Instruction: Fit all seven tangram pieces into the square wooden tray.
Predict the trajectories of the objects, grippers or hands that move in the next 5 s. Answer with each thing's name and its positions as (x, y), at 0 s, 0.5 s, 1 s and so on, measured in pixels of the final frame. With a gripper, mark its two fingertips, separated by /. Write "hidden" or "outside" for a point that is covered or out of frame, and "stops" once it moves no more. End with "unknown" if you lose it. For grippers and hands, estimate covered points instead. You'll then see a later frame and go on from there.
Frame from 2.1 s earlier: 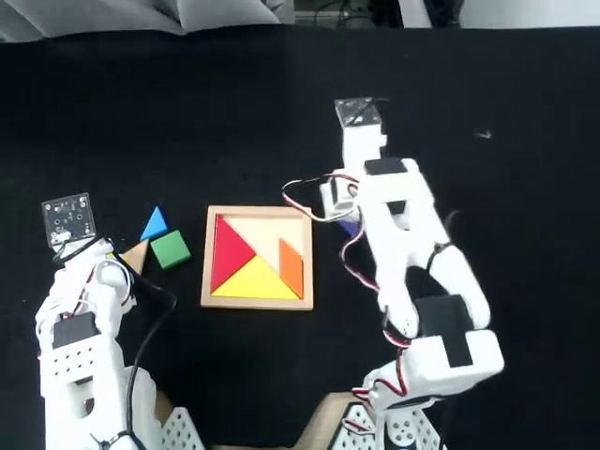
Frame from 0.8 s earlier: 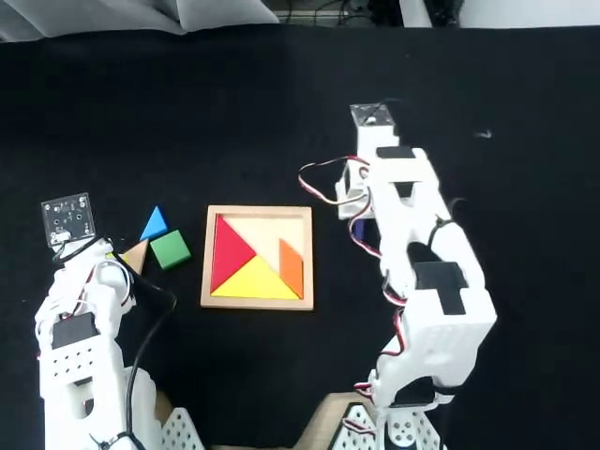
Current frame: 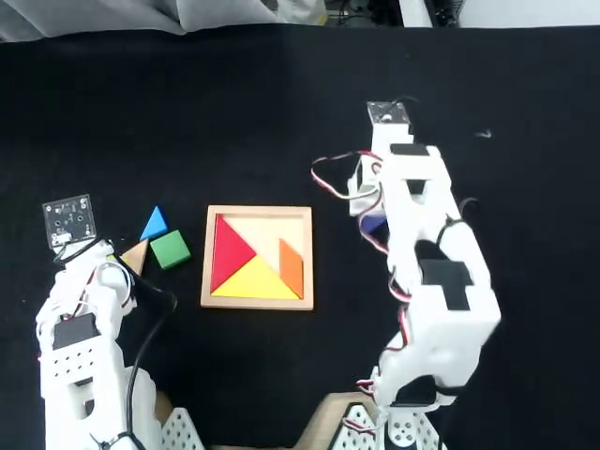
purple triangle: (373, 219) (372, 217) (335, 223) (299, 228) (284, 232) (283, 230) (288, 227) (289, 228) hidden (290, 227) (290, 227)
right gripper: (361, 217)/(390, 214) (361, 212)/(389, 212) (325, 224)/(351, 217) (290, 235)/(312, 221) (276, 241)/(297, 224) (275, 239)/(296, 222) (277, 239)/(303, 218) (286, 226)/(310, 207) (267, 242)/(285, 225) (271, 238)/(288, 223) (286, 233)/(303, 220)

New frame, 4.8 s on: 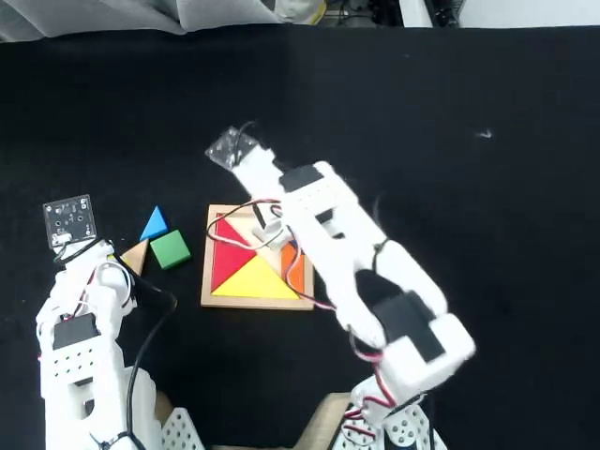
green square: (171, 249) (171, 249) (171, 249) (171, 249) (169, 244) (170, 245) (174, 242) (179, 237) (185, 231) stops
left gripper: (99, 270)/(113, 265) (119, 265)/(138, 270) (139, 261)/(162, 275) (158, 256)/(186, 280) (155, 238)/(180, 265) (153, 233)/(177, 264) (158, 230)/(180, 261) (167, 224)/(185, 251) (176, 218)/(189, 240) (178, 218)/(192, 242) (179, 219)/(195, 246)
right gripper: (270, 237)/(287, 222) (309, 226)/(326, 216) (348, 215)/(366, 210) (386, 204)/(405, 203) stops

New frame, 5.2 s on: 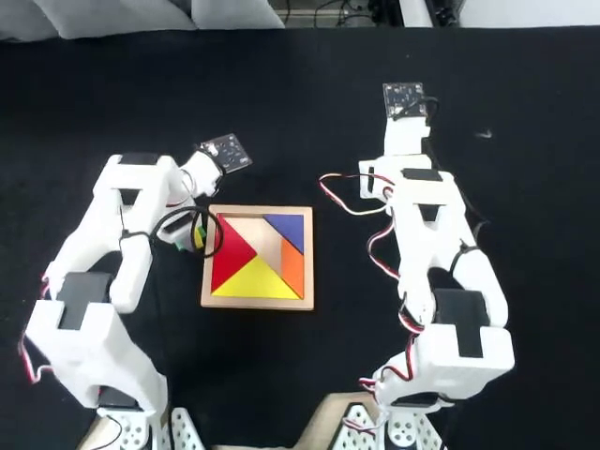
green square: (189, 233) (185, 232) (178, 230) (176, 230) (176, 230) (175, 230) (174, 228) (173, 228) (173, 228) (174, 227) (173, 222)
left gripper: (179, 219)/(196, 247) (182, 213)/(199, 240) (164, 198)/(185, 220) (168, 213)/(195, 236) (167, 217)/(195, 240) (168, 217)/(192, 241) (173, 213)/(191, 233) (168, 214)/(189, 236) (162, 216)/(185, 243) (163, 214)/(186, 241) (164, 210)/(184, 234)

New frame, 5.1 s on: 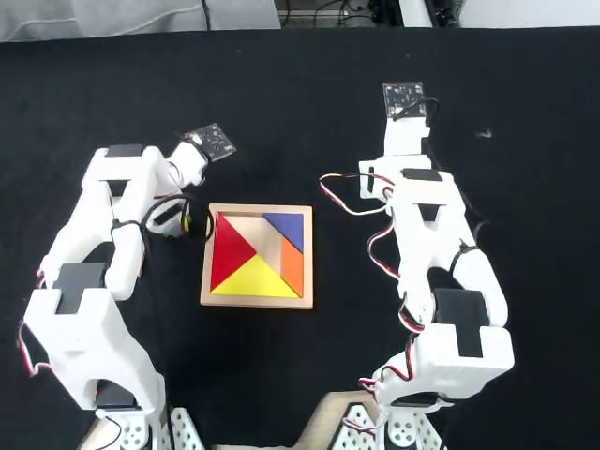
green square: (172, 221) (173, 229) hidden hidden (252, 231) (252, 231) (252, 232) (254, 234) (263, 242) (262, 242) (257, 239)
left gripper: (164, 209)/(184, 233) (164, 214)/(185, 241) (238, 219)/(258, 243) (250, 223)/(273, 247) (246, 215)/(274, 237) (236, 204)/(263, 223) (221, 203)/(245, 220) (214, 210)/(233, 226) (228, 219)/(242, 232) (232, 212)/(246, 225) (233, 223)/(247, 236)
right gripper: (385, 203)/(404, 202) (385, 203)/(404, 202) (397, 203)/(416, 203) (403, 203)/(422, 204) stops

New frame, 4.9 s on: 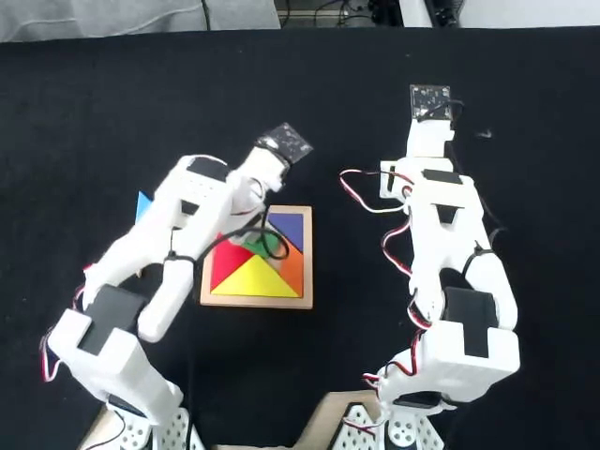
left gripper: (236, 228)/(250, 240) (229, 215)/(244, 228) (230, 217)/(244, 229) (220, 217)/(235, 230) (227, 217)/(242, 230) (145, 207)/(166, 211) (129, 211)/(159, 213) (135, 208)/(171, 210) (139, 200)/(176, 205) (139, 201)/(172, 211) (139, 203)/(170, 217)

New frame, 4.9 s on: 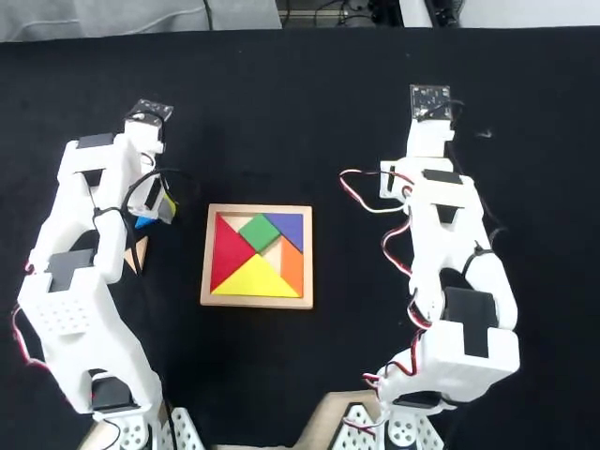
small blue triangle: (145, 214) (144, 214) (145, 214) (149, 213) (168, 214) (198, 225) (225, 232) (227, 231) (229, 227) (234, 221) (239, 217)
left gripper: (140, 202)/(171, 217) (138, 203)/(167, 216) (139, 202)/(166, 215) (146, 201)/(171, 214) (170, 199)/(191, 218) (202, 201)/(216, 222) (217, 199)/(226, 225) (203, 212)/(209, 240) (203, 209)/(212, 233) (209, 206)/(217, 227) (214, 199)/(224, 218)

